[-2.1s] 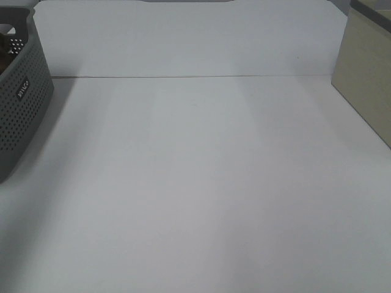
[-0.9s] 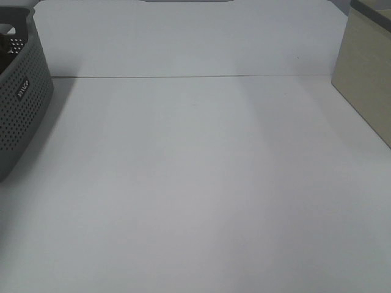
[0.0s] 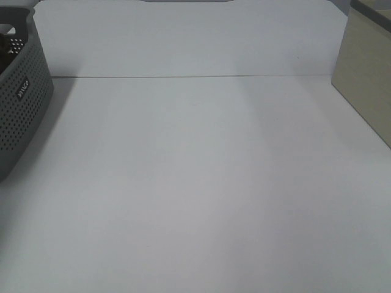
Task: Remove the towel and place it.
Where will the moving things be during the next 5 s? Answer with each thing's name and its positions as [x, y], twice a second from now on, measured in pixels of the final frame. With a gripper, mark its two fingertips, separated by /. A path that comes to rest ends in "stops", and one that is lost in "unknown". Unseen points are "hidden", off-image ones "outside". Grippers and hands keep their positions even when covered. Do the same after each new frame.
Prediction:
brown towel: [4, 54] [4, 54] [3, 55] [3, 56] [41, 51] [89, 45] [114, 41] [120, 42] [120, 43] [123, 43] [140, 39]
right gripper: outside outside outside outside outside [290, 74]/[319, 35] [253, 62]/[277, 28] [202, 65]/[221, 28] [184, 70]/[198, 42] [191, 64]/[197, 53] [221, 48]/[224, 43]

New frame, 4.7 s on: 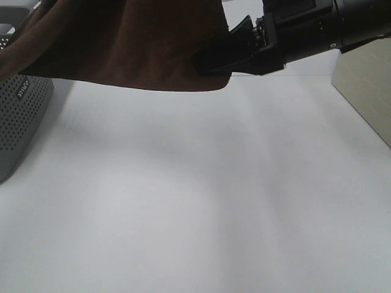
brown towel: [125, 42] [154, 37] [223, 60] [217, 62] [196, 54] [196, 51] [196, 48] [192, 45] [193, 46] [193, 51] [184, 54]
right gripper: [194, 63]/[198, 56] [244, 35]/[246, 31] outside outside outside outside outside outside outside outside outside

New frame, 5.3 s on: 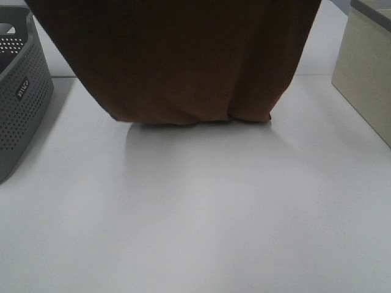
brown towel: [179, 56] [192, 84] [196, 138] [200, 176] [202, 193] [205, 209] stops
left gripper: outside [37, 64]/[43, 58] [39, 162]/[46, 155] [40, 219]/[48, 211] outside outside outside outside [56, 136]/[109, 140] [65, 117]/[110, 116] [78, 113]/[120, 110]
right gripper: outside [346, 34]/[352, 40] [347, 123]/[353, 131] [347, 175]/[354, 183] outside outside outside outside [320, 121]/[360, 129] [292, 102]/[329, 109] [276, 100]/[310, 107]

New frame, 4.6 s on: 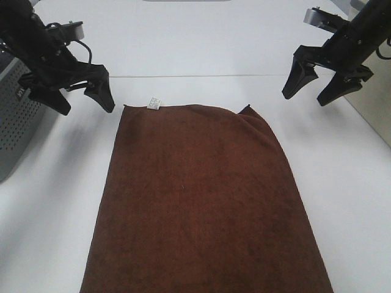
brown towel: [204, 211] [204, 211] [204, 211] [204, 211] [204, 211] [204, 211] [204, 211] [204, 211] [204, 210] [204, 208] [203, 201]
left gripper: [67, 113]/[111, 110] [81, 113]/[122, 110] [95, 114]/[133, 110] [110, 115]/[146, 110] [127, 116]/[159, 112] [134, 118]/[156, 115] [137, 118]/[147, 118] [138, 118]/[146, 117] [137, 118]/[144, 117] [136, 115]/[140, 115] [136, 102]/[140, 101]
right gripper: [286, 97]/[321, 104] [274, 101]/[307, 107] [262, 105]/[293, 111] [249, 108]/[279, 113] [236, 107]/[264, 112] [237, 107]/[260, 111] [241, 110]/[254, 112] [243, 112]/[250, 114] [249, 111]/[254, 113] [257, 105]/[261, 107] [258, 85]/[262, 87]

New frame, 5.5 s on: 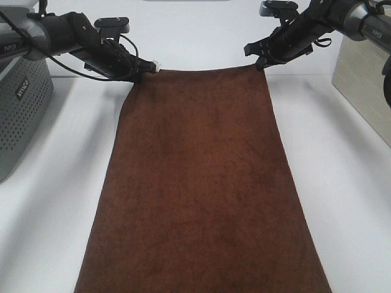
brown towel: [201, 192] [201, 187] [201, 183] [201, 185] [201, 189] [201, 189] [200, 190] [200, 194] stops
left gripper: [137, 81]/[141, 79] [137, 70]/[141, 68] [138, 62]/[142, 59] [138, 66]/[142, 63] [139, 70]/[142, 67] [138, 70]/[142, 67] [139, 70]/[145, 67] [140, 72]/[150, 68] outside outside outside
right gripper: [257, 67]/[261, 68] [257, 56]/[261, 57] [258, 46]/[261, 48] [256, 54]/[260, 56] [255, 63]/[259, 65] [254, 65]/[258, 67] [252, 59]/[263, 61] [248, 49]/[271, 49] outside outside outside

